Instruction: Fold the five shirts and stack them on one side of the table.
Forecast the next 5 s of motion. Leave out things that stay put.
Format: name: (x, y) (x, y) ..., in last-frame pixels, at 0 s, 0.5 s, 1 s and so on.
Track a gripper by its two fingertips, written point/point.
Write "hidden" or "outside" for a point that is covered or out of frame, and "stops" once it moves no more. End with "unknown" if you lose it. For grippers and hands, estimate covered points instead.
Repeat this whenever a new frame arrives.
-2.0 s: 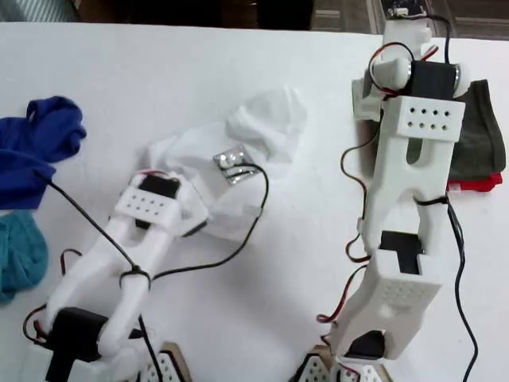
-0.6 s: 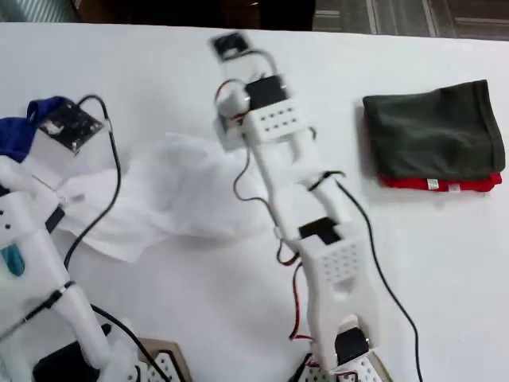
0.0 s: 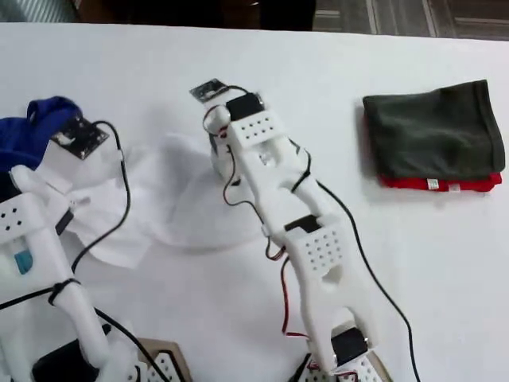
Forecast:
white printed T-shirt: (170, 197) (170, 197) (170, 197) (170, 196) (170, 195) (184, 176) (206, 151) (229, 125) (244, 126) (255, 159) (284, 201)
left gripper: (70, 199)/(75, 205) (70, 199)/(75, 205) (70, 199)/(75, 205) (70, 199)/(75, 205) (70, 199)/(75, 205) (72, 181)/(77, 188) (67, 147)/(73, 153) (60, 109)/(68, 115) (63, 107)/(71, 112) (59, 102)/(66, 110) (14, 128)/(16, 140)
right gripper: (222, 169)/(243, 159) (219, 169)/(235, 161) (217, 169)/(227, 164) (215, 168)/(221, 164) (213, 159)/(220, 155) (258, 102)/(266, 98) (315, 55)/(328, 53) (371, 14)/(391, 14) (418, 13)/(443, 16) (454, 32)/(471, 31) (488, 140)/(491, 133)

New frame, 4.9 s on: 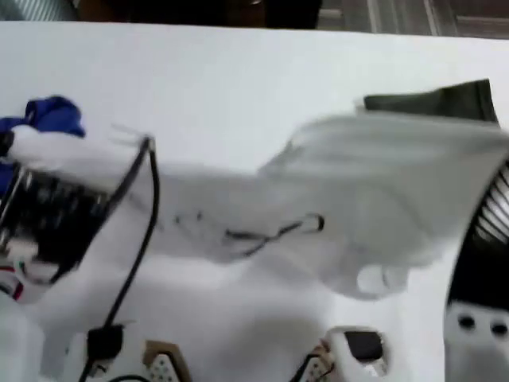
white printed T-shirt: (291, 205) (258, 183) (225, 161) (223, 179) (223, 189) (223, 199) (223, 204) (223, 202) (223, 207) (222, 211) (221, 212)
left gripper: (7, 134)/(10, 146) (39, 106)/(44, 115) (71, 79)/(78, 84) (108, 104)/(115, 108) (115, 130)/(122, 134) (112, 157)/(118, 161) (102, 156)/(108, 160) (89, 126)/(95, 131) (91, 143)/(97, 148) (102, 205)/(108, 209) (109, 233)/(116, 237)
right gripper: (507, 154)/(507, 147) (415, 82)/(420, 78) (323, 10)/(332, 8) (309, 72)/(317, 70) (305, 115)/(312, 113) (309, 151)/(316, 148) (315, 164)/(323, 161) (323, 148)/(330, 145) (323, 157)/(330, 154) (316, 207)/(323, 204) (314, 236)/(321, 233)

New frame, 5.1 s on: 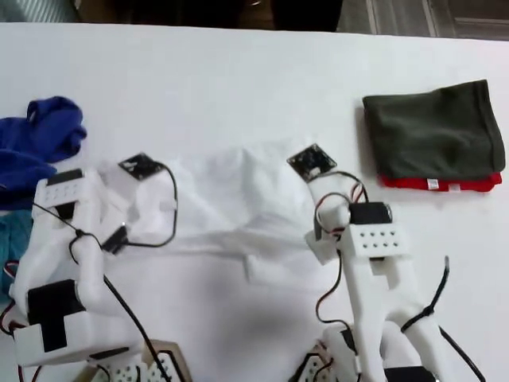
left gripper: (111, 237)/(117, 241) (107, 233)/(120, 244) (103, 201)/(122, 210) (98, 168)/(125, 175) (95, 178)/(112, 182) (84, 169)/(102, 171) (117, 169)/(134, 172) (101, 176)/(118, 177) (88, 174)/(105, 176) (94, 199)/(110, 203) (114, 242)/(128, 249)
right gripper: (314, 240)/(321, 237) (313, 252)/(327, 245) (302, 214)/(321, 207) (291, 177)/(315, 169) (297, 181)/(317, 174) (302, 175)/(319, 170) (284, 174)/(301, 167) (301, 169)/(317, 164) (311, 166)/(327, 162) (314, 220)/(329, 214) (317, 259)/(332, 253)

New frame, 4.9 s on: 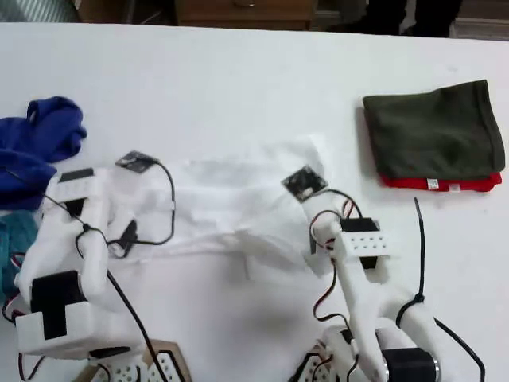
left gripper: (118, 245)/(132, 252) (97, 228)/(112, 234) (120, 210)/(134, 216) (143, 192)/(156, 197) (138, 188)/(151, 193) (85, 159)/(99, 162) (84, 168)/(96, 169) (84, 174)/(95, 175) (88, 175)/(99, 176) (85, 173)/(97, 174) (79, 169)/(91, 170)
right gripper: (315, 262)/(329, 255) (327, 247)/(341, 241) (291, 257)/(305, 250) (255, 268)/(268, 259) (268, 263)/(282, 254) (291, 201)/(306, 193) (287, 191)/(302, 185) (284, 184)/(299, 178) (287, 182)/(301, 177) (296, 179)/(310, 173) (302, 179)/(316, 174)

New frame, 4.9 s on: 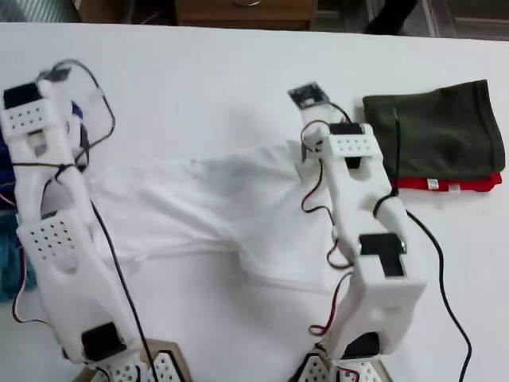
white printed T-shirt: (218, 213) (218, 213) (218, 213) (218, 212) (218, 212) (218, 211) (217, 209) (216, 208) (215, 205) (211, 202) (207, 199)
left gripper: (77, 165)/(89, 166) (88, 186)/(101, 189) (106, 236)/(118, 240) (106, 240)/(119, 244) stops
right gripper: (303, 177)/(317, 172) (297, 186)/(311, 181) (301, 223)/(316, 216) (284, 257)/(303, 244) (280, 273)/(297, 259) (281, 273)/(289, 266) (274, 267)/(281, 262) (266, 261)/(272, 256) (260, 247)/(267, 242) (266, 205)/(272, 201) (271, 163)/(278, 159)

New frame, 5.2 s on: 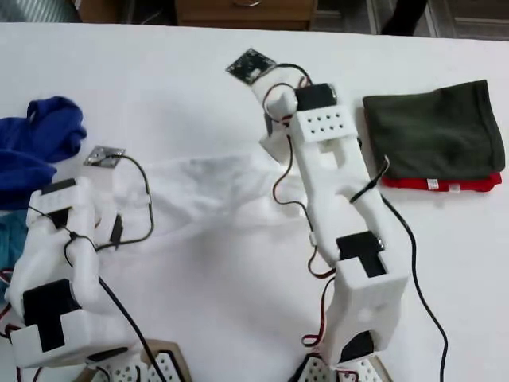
left gripper: (107, 241)/(119, 244) (107, 241)/(119, 244) (107, 241)/(119, 244) (107, 241)/(119, 244) (107, 241)/(119, 244) (107, 241)/(119, 244) (107, 241)/(119, 244) (107, 241)/(119, 244) (107, 241)/(119, 244) (107, 241)/(119, 244) (102, 230)/(115, 233)
right gripper: (273, 146)/(280, 142) (287, 157)/(294, 153) (301, 167)/(307, 163) (283, 180)/(289, 176) (286, 174)/(293, 170) (263, 169)/(270, 165) (228, 181)/(236, 175) (221, 170)/(232, 162) (298, 172)/(309, 166) (318, 165)/(329, 159) (322, 194)/(334, 189)

